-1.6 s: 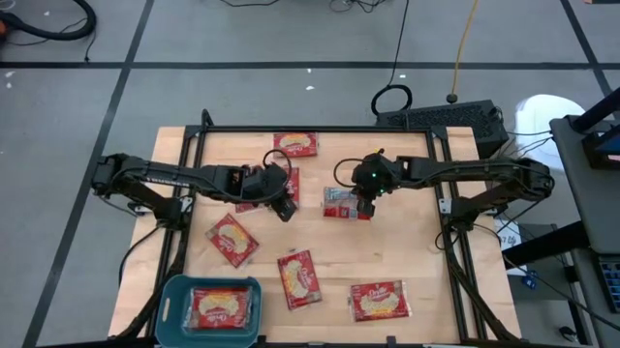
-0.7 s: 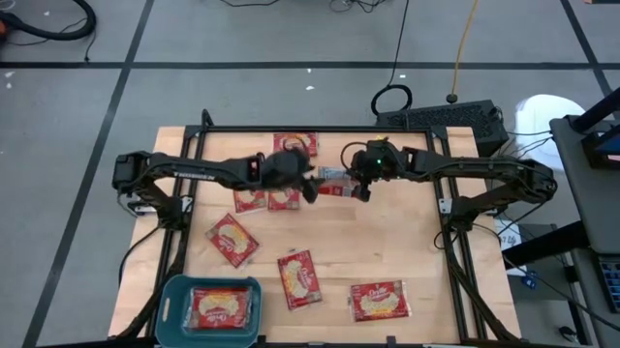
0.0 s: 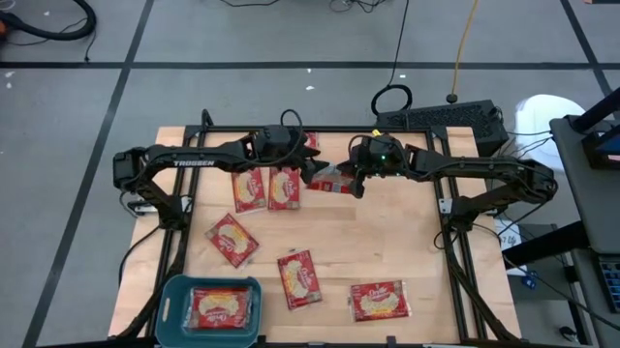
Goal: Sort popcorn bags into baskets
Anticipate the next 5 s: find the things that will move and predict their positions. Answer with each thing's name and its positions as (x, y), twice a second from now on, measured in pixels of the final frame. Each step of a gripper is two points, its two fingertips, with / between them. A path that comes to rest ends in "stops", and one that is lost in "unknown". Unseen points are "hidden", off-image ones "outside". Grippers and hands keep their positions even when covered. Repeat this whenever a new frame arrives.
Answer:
red popcorn bag: (331, 179) (335, 181) (340, 184) (343, 187) (341, 191) (339, 196) (339, 196) (338, 197) (335, 203) stops
robot's left gripper: (321, 153)/(329, 164) (323, 151)/(330, 163) (324, 161)/(330, 170) (323, 190)/(328, 199) (322, 195)/(327, 204) (317, 190)/(323, 199) (307, 183)/(314, 192) (312, 181)/(319, 192) (315, 188)/(322, 198) (317, 195)/(322, 202) (317, 202)/(322, 210)
robot's right gripper: (336, 167)/(336, 167) (337, 164)/(337, 164) (346, 175)/(346, 174) (341, 179)/(344, 171) (343, 189)/(346, 184) (343, 184)/(343, 184) (343, 180)/(343, 180) (340, 185)/(340, 185) (340, 188)/(340, 188) (345, 194)/(347, 186) (348, 199)/(349, 194)

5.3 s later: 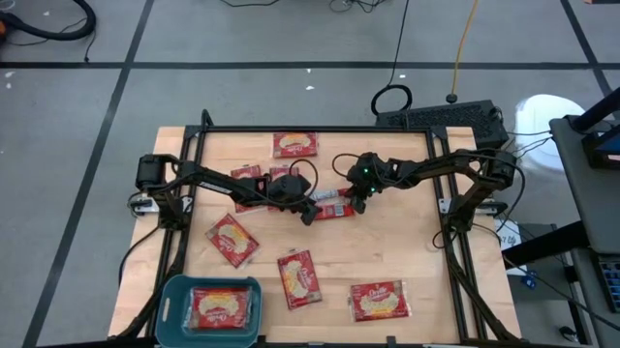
red popcorn bag: (331, 204) (333, 204) (333, 205) (333, 205) (330, 206) (330, 205) (331, 203) (331, 204) (328, 196) (324, 178) (323, 182)
robot's left gripper: (317, 203)/(322, 210) (316, 193)/(322, 199) (317, 199)/(323, 204) (319, 212)/(325, 218) (317, 212)/(324, 217) (312, 190)/(320, 194) (305, 175)/(315, 185) (314, 193)/(318, 205) (321, 202)/(322, 203) (314, 177)/(314, 179) (314, 185)/(314, 187)
robot's right gripper: (346, 195)/(346, 195) (347, 195)/(347, 195) (349, 188)/(351, 186) (343, 199)/(347, 189) (341, 203)/(342, 202) (343, 195)/(343, 195) (343, 192)/(343, 192) (343, 194)/(343, 194) (342, 190)/(342, 189) (361, 156)/(362, 150) (362, 160)/(363, 155)

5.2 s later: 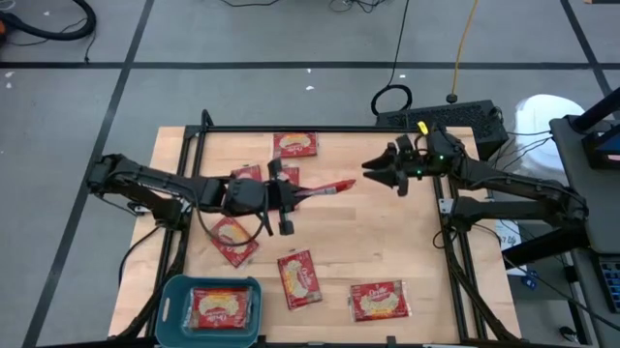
red popcorn bag: (325, 189) (322, 184) (315, 189) (306, 204) (300, 217) (305, 229) (312, 233) (322, 212) (331, 190) (339, 175) (342, 174)
robot's left gripper: (313, 190)/(313, 193) (313, 188)/(314, 192) (302, 194)/(303, 196) (295, 201)/(295, 204) (285, 221)/(285, 224) (283, 230)/(283, 232) (297, 237)/(297, 240) (302, 204)/(303, 207) (318, 194)/(319, 196) (326, 187)/(327, 191) (301, 172)/(305, 182)
robot's right gripper: (363, 173)/(362, 165) (358, 176)/(357, 164) (358, 184)/(358, 173) (355, 183)/(356, 181) (339, 207)/(339, 204) (326, 224)/(326, 217) (342, 200)/(340, 190) (366, 195)/(364, 178) (347, 201)/(342, 179) (333, 200)/(330, 191) (341, 191)/(341, 191)

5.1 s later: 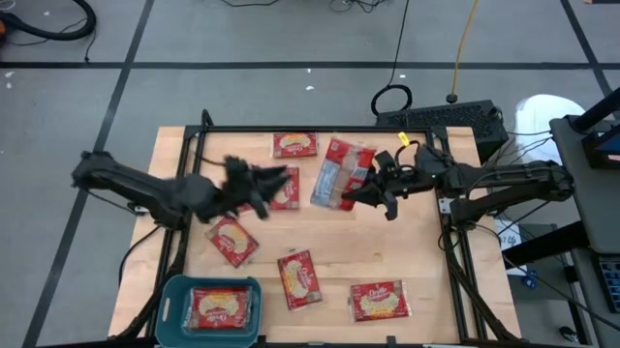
red popcorn bag: (343, 174) (319, 207) (302, 232) (307, 235) (307, 228) (299, 204) (298, 176) (305, 175) (306, 182) (302, 187) (297, 192)
robot's left gripper: (287, 167)/(291, 174) (255, 168)/(256, 173) (276, 187)/(276, 202) (301, 214)/(299, 227) (306, 219)/(305, 222) (288, 193)/(288, 194) (276, 168)/(275, 170) (285, 173)/(284, 178) (254, 177)/(252, 191) (260, 167)/(258, 182) (287, 196)/(289, 215)
robot's right gripper: (342, 198)/(342, 198) (328, 227)/(328, 227) (312, 251)/(312, 250) (321, 248)/(321, 247) (319, 241)/(320, 240) (330, 221)/(330, 209) (318, 188)/(318, 172) (319, 184)/(319, 183) (328, 188)/(328, 186) (316, 200)/(315, 199) (309, 194)/(309, 193)

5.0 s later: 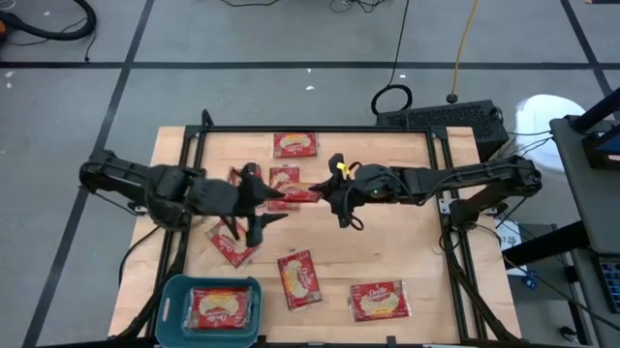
red popcorn bag: (297, 192) (296, 200) (286, 211) (238, 255) (209, 296) (213, 307) (222, 304) (227, 302) stops
robot's left gripper: (287, 196)/(289, 215) (291, 192)/(294, 207) (282, 209)/(282, 212) (228, 264)/(227, 266) (207, 290)/(207, 292) (216, 293)/(216, 295) (219, 297)/(219, 301) (214, 307)/(214, 323) (214, 307)/(214, 318) (230, 248)/(231, 253) (245, 206)/(248, 210)
robot's right gripper: (309, 194)/(309, 193) (307, 200)/(307, 199) (306, 206)/(306, 201) (308, 215)/(311, 208) (316, 221)/(319, 215) (317, 223)/(320, 217) (317, 223)/(320, 217) (317, 223)/(320, 216) (317, 223)/(320, 216) (316, 209)/(320, 203) (313, 182)/(316, 176)

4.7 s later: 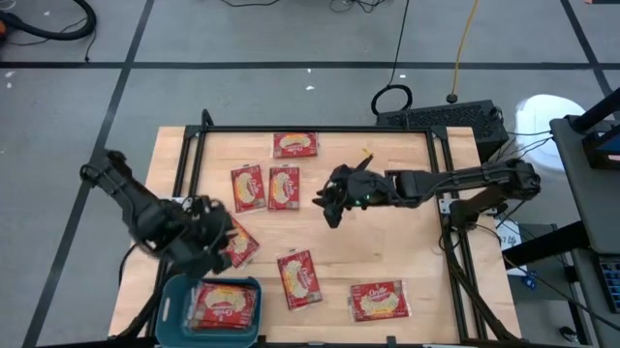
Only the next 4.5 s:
red popcorn bag: (284, 188) (284, 188) (284, 188) (284, 188) (284, 188) (283, 189) (287, 196) (297, 205) (295, 229) (295, 228)
robot's left gripper: (237, 230)/(239, 235) (252, 196)/(255, 200) (261, 194)/(265, 196) (274, 204)/(277, 206) (274, 206)/(277, 208) (273, 212)/(277, 214) (273, 211)/(276, 214) (275, 211)/(279, 228) (283, 223)/(284, 241) (293, 225)/(293, 236)
robot's right gripper: (312, 198)/(316, 192) (316, 172)/(318, 165) (307, 191)/(306, 184) (294, 202)/(292, 195) (292, 218)/(289, 207) (293, 212)/(292, 205) (297, 211)/(297, 210) (303, 217)/(303, 217) (303, 230)/(303, 230) (302, 231)/(302, 231)

